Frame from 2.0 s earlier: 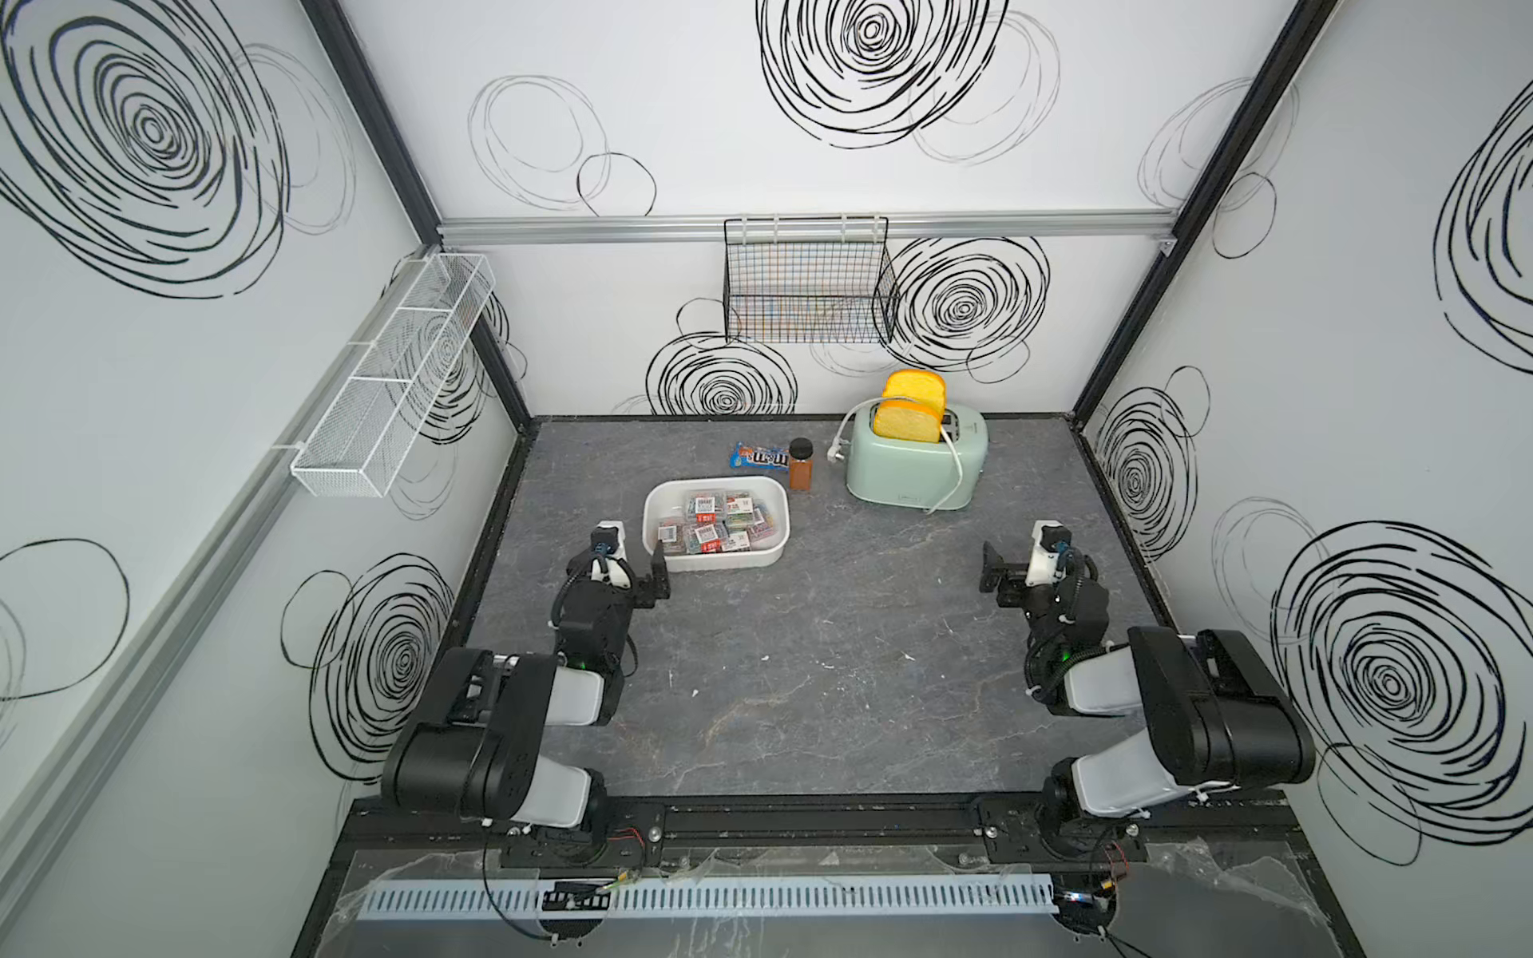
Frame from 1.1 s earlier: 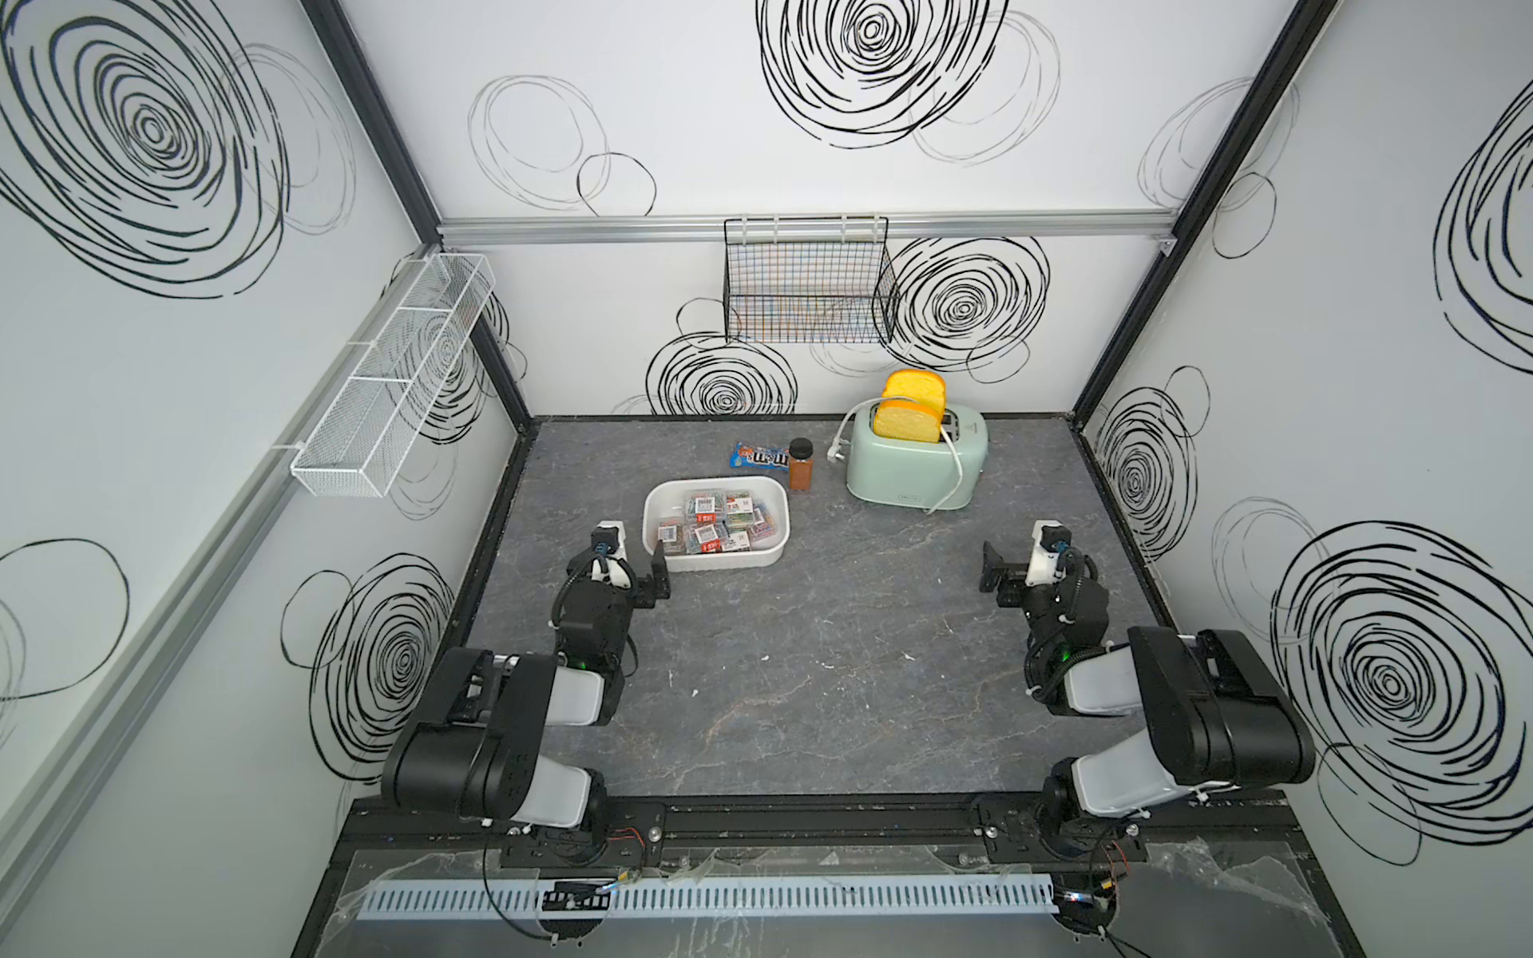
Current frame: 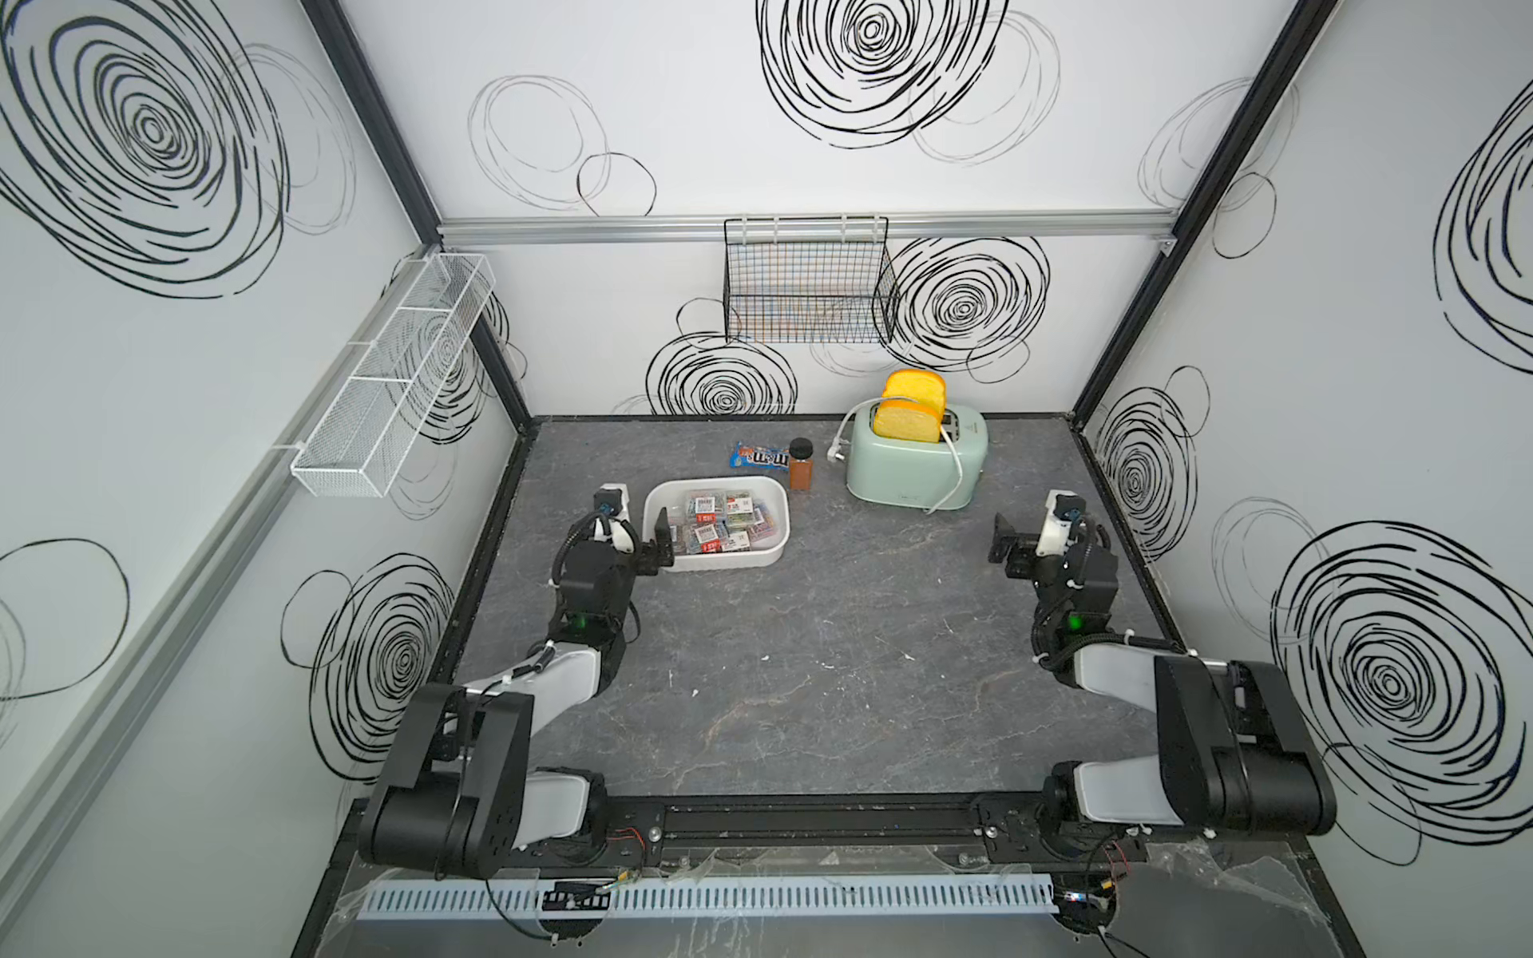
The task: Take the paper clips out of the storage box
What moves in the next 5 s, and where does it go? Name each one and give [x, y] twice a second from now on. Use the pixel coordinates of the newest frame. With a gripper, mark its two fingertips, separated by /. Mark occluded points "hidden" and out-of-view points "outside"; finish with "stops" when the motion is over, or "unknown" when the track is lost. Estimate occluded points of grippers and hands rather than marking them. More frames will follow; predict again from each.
clear paper clip box, bluish clips: [704, 510] [704, 510] hidden hidden hidden hidden hidden [771, 517] [807, 507] [815, 502] [818, 496]
left gripper: [663, 510]/[611, 510] [704, 496]/[656, 491] [725, 501]/[680, 498] [740, 506]/[697, 503] [730, 510]/[692, 508] [722, 510]/[693, 507] [734, 504]/[707, 501] [782, 520]/[755, 509] [825, 520]/[795, 500] [835, 516]/[804, 495] [839, 511]/[803, 489]
right gripper: [999, 515]/[1051, 515] [984, 477]/[1030, 479] [939, 488]/[976, 480] [903, 496]/[934, 482] [900, 498]/[931, 484] [895, 497]/[924, 483] [879, 486]/[910, 476] [850, 480]/[876, 500] [829, 489]/[839, 528] stops

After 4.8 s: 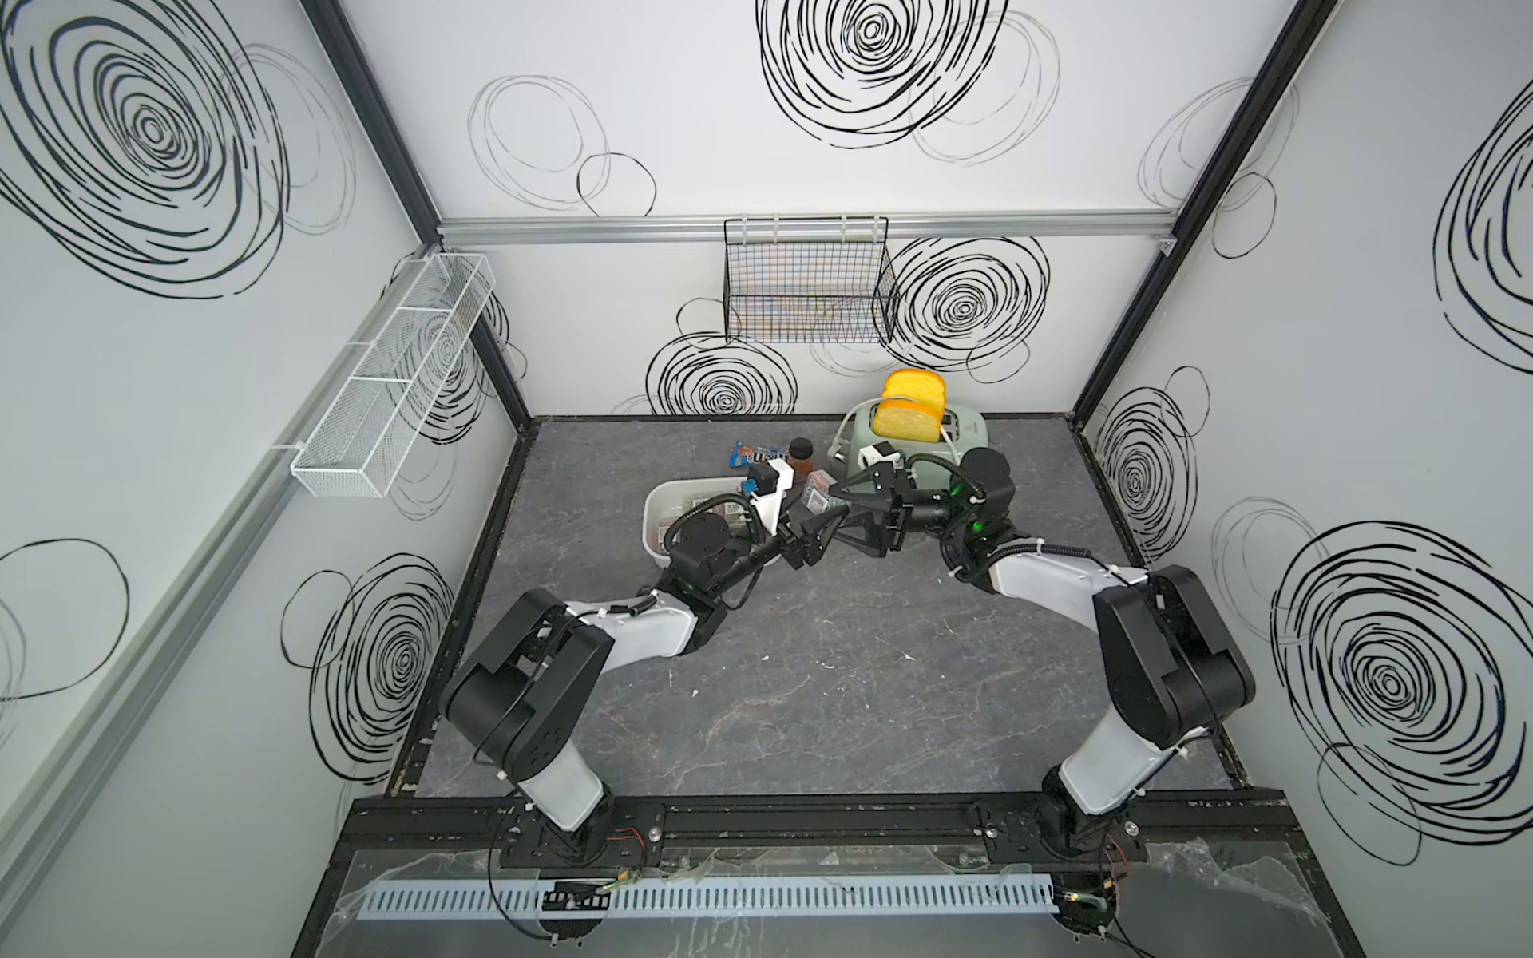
clear paper clip box, bluish clips: [817, 498] [820, 493] [823, 480] [827, 474] [816, 492] [805, 514] [807, 522] [804, 528] [802, 534] [801, 538] [816, 532]
left gripper: [836, 513]/[805, 491] [843, 509]/[801, 486] [846, 506]/[795, 476] [830, 510]/[782, 478] [794, 517]/[781, 486] [766, 542]/[790, 506] [771, 560]/[793, 515] [775, 554]/[794, 514] [782, 550]/[798, 519] [790, 545]/[804, 524] [816, 532]/[828, 515]
right gripper: [824, 489]/[829, 529] [824, 490]/[827, 515] [821, 478]/[828, 496] [821, 475]/[827, 490] [808, 502]/[821, 501] [794, 531]/[817, 514] [793, 543]/[819, 522] [790, 550]/[817, 528] [788, 555]/[818, 531] [787, 559]/[820, 533] [806, 544]/[837, 525]

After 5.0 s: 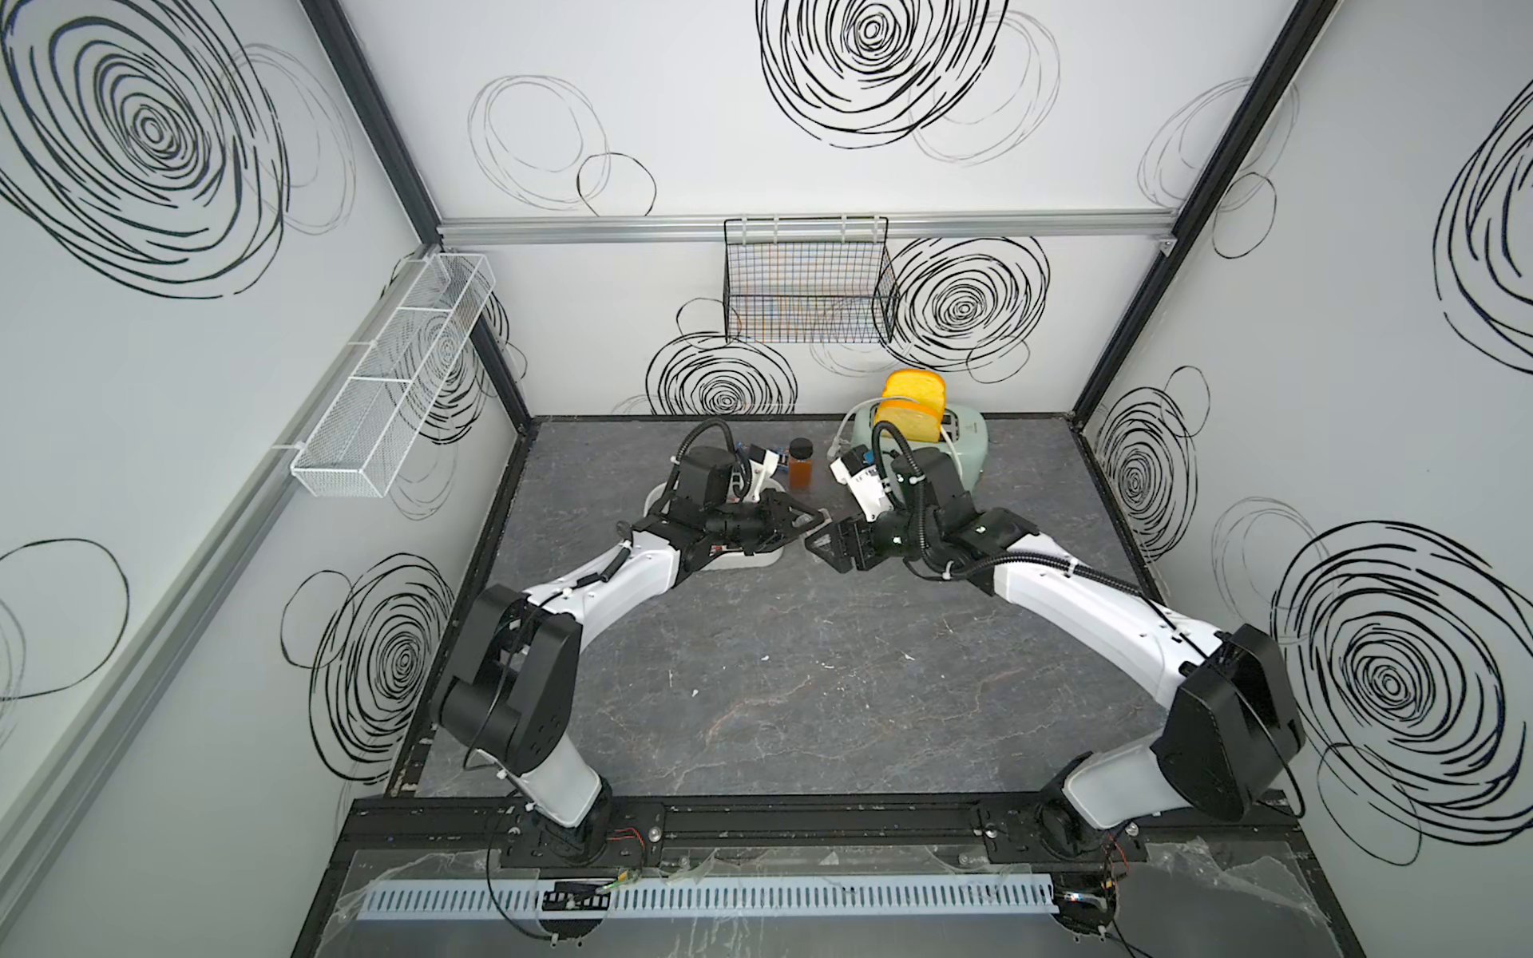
clear paper clip box, bluish clips: [814, 532] [838, 530] [850, 531] [854, 532] [858, 534] hidden hidden hidden hidden [941, 565] [941, 565]
left gripper: [814, 532]/[826, 515] [836, 530]/[846, 517] [848, 531]/[857, 521] [854, 533]/[863, 522] [849, 535]/[861, 518] [827, 527]/[844, 506] [806, 518]/[826, 495] [796, 519]/[817, 494] [790, 525]/[813, 499] [778, 527]/[796, 503] [765, 530]/[752, 516]
right gripper: [805, 544]/[836, 525] [823, 551]/[854, 530] [834, 555]/[865, 532] [838, 554]/[866, 532] [846, 553]/[872, 535] [873, 553]/[899, 539] [900, 553]/[926, 542] [917, 559]/[945, 553] [927, 568]/[956, 565] [919, 564]/[959, 560] [902, 543]/[937, 536]

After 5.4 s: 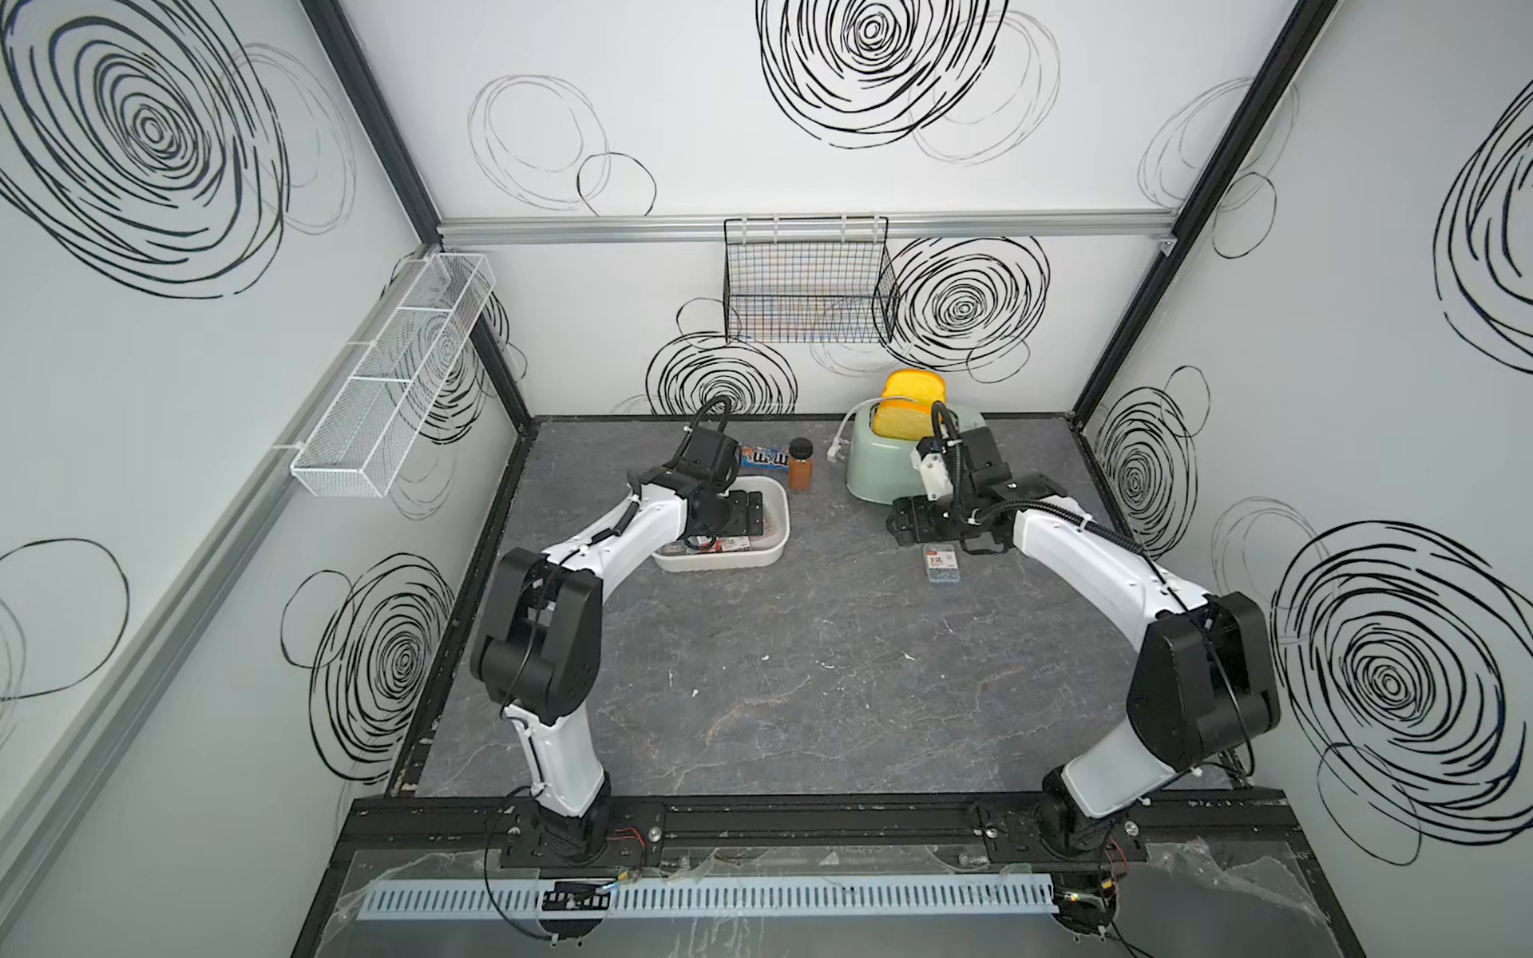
clear paper clip box, red label: [709, 534] [709, 534] [709, 534] [709, 534] [721, 528] [748, 525] [774, 525] [798, 520] [812, 513] stops
left gripper: [755, 532]/[716, 527] [741, 536]/[698, 533] [731, 539]/[692, 536] [726, 539]/[694, 535] [735, 529]/[708, 526] [753, 523]/[753, 513] [768, 526]/[794, 505] [790, 525]/[814, 498] [802, 520]/[826, 491] stops
right gripper: [889, 527]/[920, 517] [887, 527]/[918, 517] [880, 527]/[911, 517] [872, 523]/[902, 514] [860, 514]/[887, 517] [848, 516]/[877, 534] [833, 530]/[865, 553] [807, 544]/[841, 570] [800, 527]/[833, 556] [810, 516]/[836, 533] [811, 514]/[837, 520]

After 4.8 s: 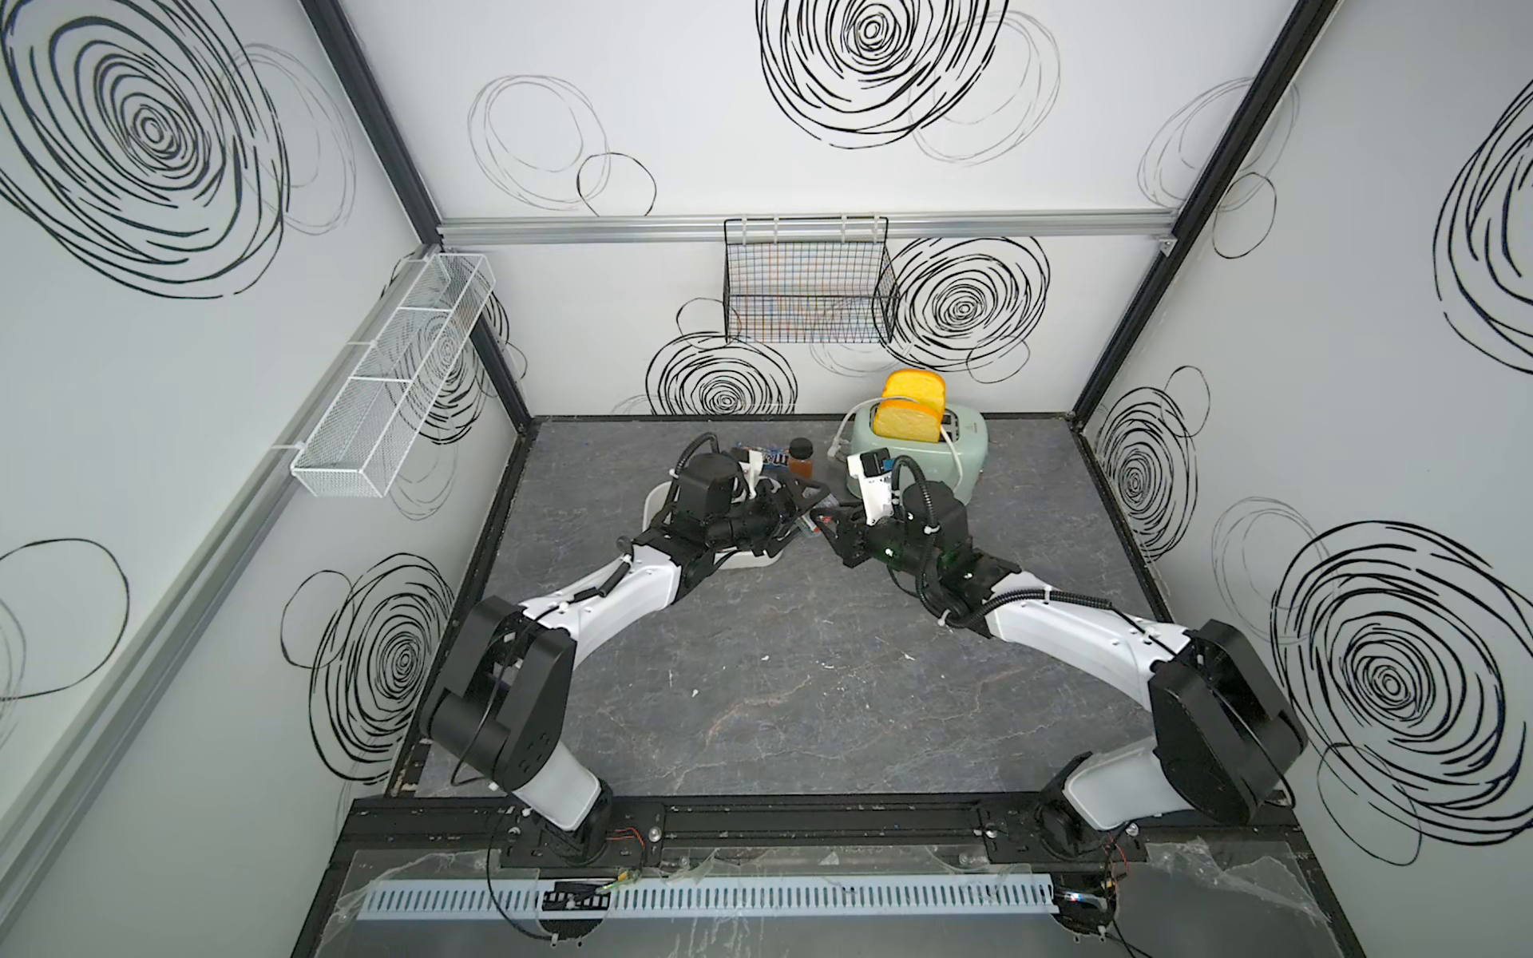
clear paper clip box, red label: [819, 513] [819, 505] [833, 534] [824, 557] [815, 561] [810, 568] [807, 574] [809, 568] [818, 549] [821, 540] [825, 531]
left gripper: [800, 532]/[829, 489] [788, 525]/[810, 477] [786, 531]/[799, 479] [803, 563]/[815, 513] [809, 571]/[818, 534] [802, 575]/[814, 546] [800, 582]/[812, 557] [801, 575]/[812, 552] [803, 555]/[813, 537] [809, 543]/[819, 526] [815, 530]/[824, 515]
right gripper: [810, 515]/[836, 525] [812, 513]/[838, 513] [829, 546]/[849, 531] [822, 570]/[837, 552] [812, 575]/[827, 556] [807, 582]/[822, 563] [803, 589]/[817, 567] [802, 594]/[822, 557] [809, 586]/[842, 539] [815, 548]/[847, 526] [821, 509]/[853, 513]

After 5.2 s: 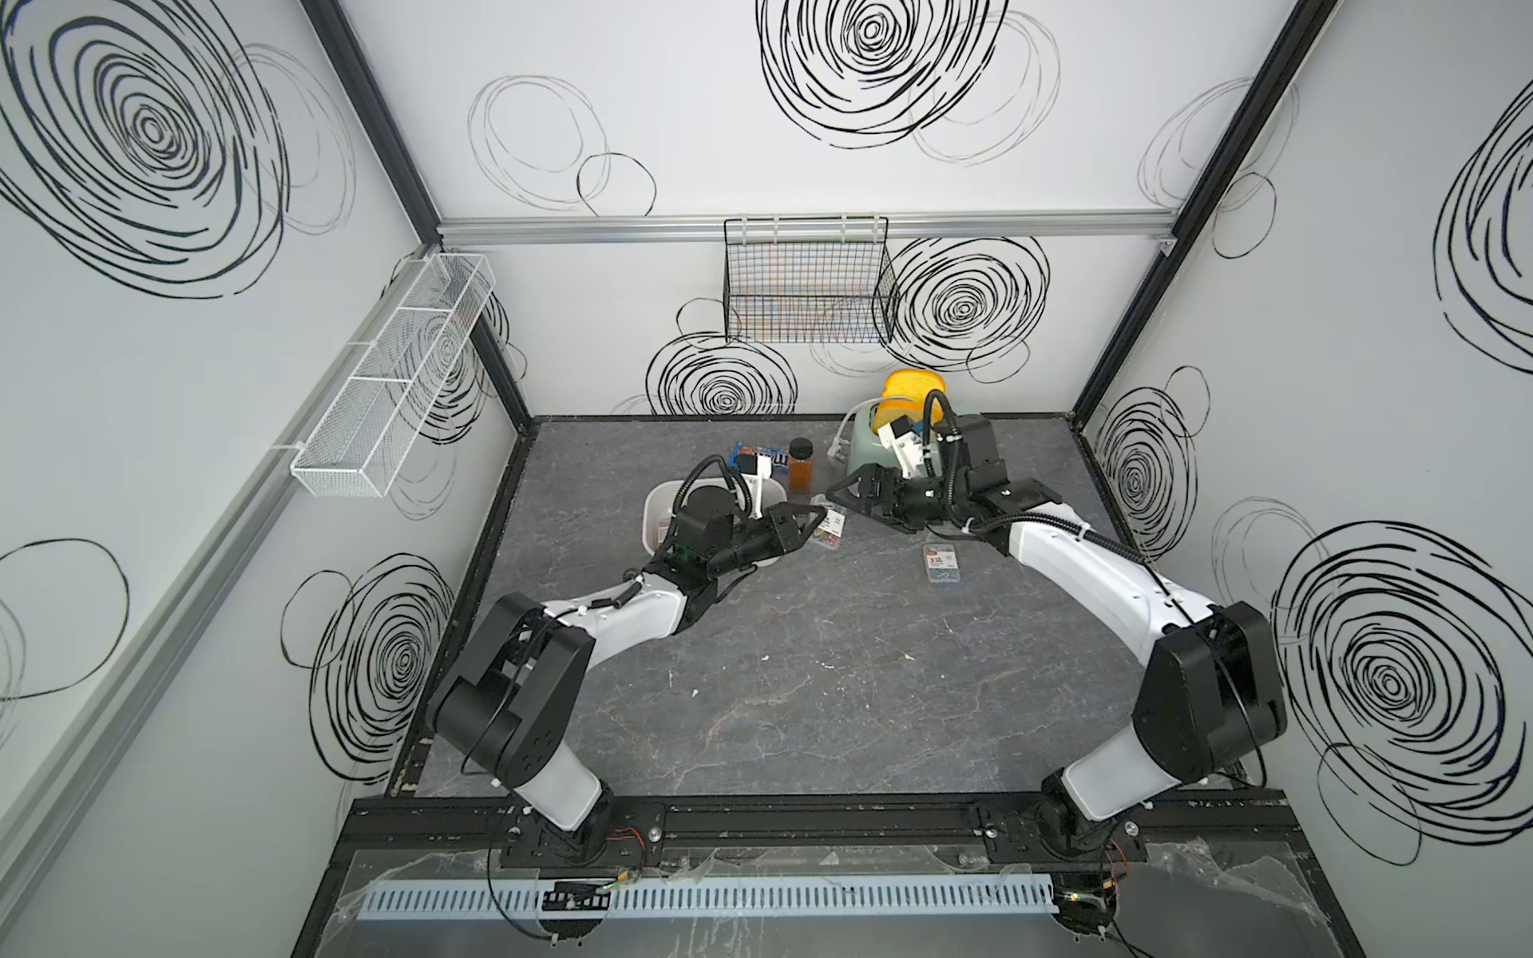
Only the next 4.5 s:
clear paper clip box, red label: [826, 527] [833, 535] [837, 538] [857, 542] [887, 562] [904, 575] stops
left gripper: [817, 525]/[826, 510] [823, 533]/[833, 516] [829, 539]/[838, 522] stops
right gripper: [824, 493]/[855, 508] [818, 502]/[849, 518] [820, 508]/[850, 521] [840, 517]/[869, 525] [871, 544]/[900, 547] [888, 559]/[918, 560] [891, 559]/[922, 559] stops

